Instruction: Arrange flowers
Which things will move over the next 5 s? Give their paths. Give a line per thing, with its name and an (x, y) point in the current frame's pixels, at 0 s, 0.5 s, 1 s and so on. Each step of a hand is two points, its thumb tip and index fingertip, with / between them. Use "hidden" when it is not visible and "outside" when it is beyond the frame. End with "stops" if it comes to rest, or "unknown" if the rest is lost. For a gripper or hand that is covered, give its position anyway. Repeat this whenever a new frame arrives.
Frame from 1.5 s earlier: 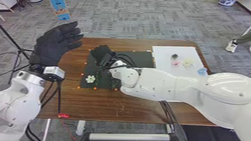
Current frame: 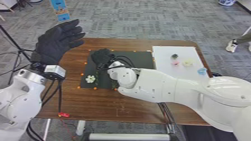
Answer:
left black-gloved robot hand: (84, 42)/(85, 34) (81, 44)/(82, 36) (79, 46)/(80, 38) (78, 46)/(79, 38) (79, 45)/(80, 37) (78, 45)/(79, 37) (76, 47)/(77, 39) (73, 55)/(73, 48) (72, 59)/(72, 52) (71, 63)/(71, 56) (70, 65)/(71, 57)
right black-gloved robot hand: (98, 66)/(92, 57) (103, 64)/(99, 56) (108, 63)/(106, 55) (109, 64)/(107, 58) (105, 67)/(102, 61) (104, 69)/(102, 62) (101, 70)/(99, 63) (137, 52)/(138, 41) (167, 62)/(169, 52) (196, 72)/(199, 63) (199, 75)/(201, 66)

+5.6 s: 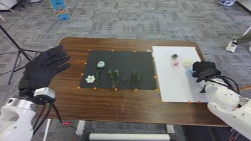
light blue flower: (191, 72) (185, 72) (183, 73) (180, 74) (180, 74) (159, 70) (141, 70) (122, 69) (111, 69) (109, 69) (111, 71)
left black-gloved robot hand: (70, 65)/(70, 57) (69, 65)/(70, 57) (70, 65)/(70, 57) (70, 65)/(70, 57) (70, 65)/(70, 57) (67, 63)/(67, 55) (69, 60)/(69, 53) (70, 57)/(71, 50) (72, 56)/(73, 48) stops
right black-gloved robot hand: (193, 75)/(194, 67) (187, 76)/(187, 68) (182, 77)/(183, 69) (178, 78)/(179, 69) (178, 78)/(178, 71) (159, 73)/(158, 66) (141, 72)/(139, 65) (123, 71)/(120, 64) (112, 72)/(108, 65) (112, 72)/(108, 64) (114, 71)/(109, 62)

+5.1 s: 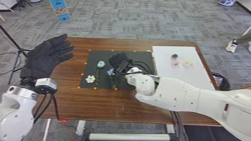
pink flower: (175, 63) (175, 63) (175, 63) hidden hidden hidden (131, 58) (124, 66) (123, 69) (124, 69) hidden
left black-gloved robot hand: (73, 55)/(74, 47) (72, 56)/(72, 48) (70, 59)/(70, 51) (70, 61)/(70, 54) (70, 62)/(70, 54) (69, 62)/(70, 54) (70, 61)/(70, 53) (71, 57)/(71, 50) (72, 55)/(73, 47) stops
right black-gloved robot hand: (115, 70)/(109, 61) (121, 64)/(117, 52) (144, 62)/(142, 45) (172, 67)/(172, 55) (174, 67)/(174, 59) (168, 66)/(168, 59) (137, 61)/(136, 54) (123, 67)/(121, 60) (122, 70)/(120, 63) stops

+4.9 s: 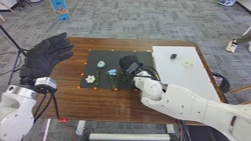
large cream flower: (188, 63) (188, 63) (188, 63) (188, 63) (188, 63) (187, 62) (176, 61) (153, 60) (136, 66) (136, 67) (135, 68)
left black-gloved robot hand: (73, 53)/(73, 46) (72, 53)/(73, 46) (70, 56)/(70, 48) (68, 58)/(69, 51) (67, 61)/(67, 54) (65, 62)/(66, 54) (59, 62)/(60, 54) (53, 64)/(53, 56) (56, 65)/(56, 56) (57, 64)/(57, 56) (58, 64)/(58, 56)
right black-gloved robot hand: (123, 71)/(120, 63) (120, 69)/(119, 59) (139, 68)/(140, 58) (169, 69)/(172, 58) (191, 70)/(195, 58) (186, 67)/(188, 57) (175, 63)/(175, 56) (153, 62)/(152, 55) (136, 68)/(133, 60) stops

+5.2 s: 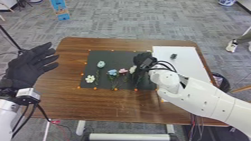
dark blue-green flower: (173, 56) hidden hidden hidden hidden hidden hidden (146, 76) (143, 78) stops
left black-gloved robot hand: (58, 64)/(59, 56) (59, 64)/(59, 56) (59, 65)/(59, 57) (59, 65)/(60, 57) (59, 65)/(60, 57) (60, 64)/(60, 57) (60, 64)/(61, 56) (61, 64)/(61, 56) (61, 64)/(62, 56) (61, 65)/(62, 57) (60, 71)/(57, 61)
right black-gloved robot hand: (137, 69)/(134, 61) (149, 67)/(148, 58) (161, 64)/(161, 55) (170, 62)/(170, 53) (166, 62)/(165, 55) (159, 65)/(158, 58) (151, 70)/(151, 64) (147, 77)/(145, 71) (144, 78)/(142, 71) (151, 70)/(151, 60) (175, 59)/(173, 50)

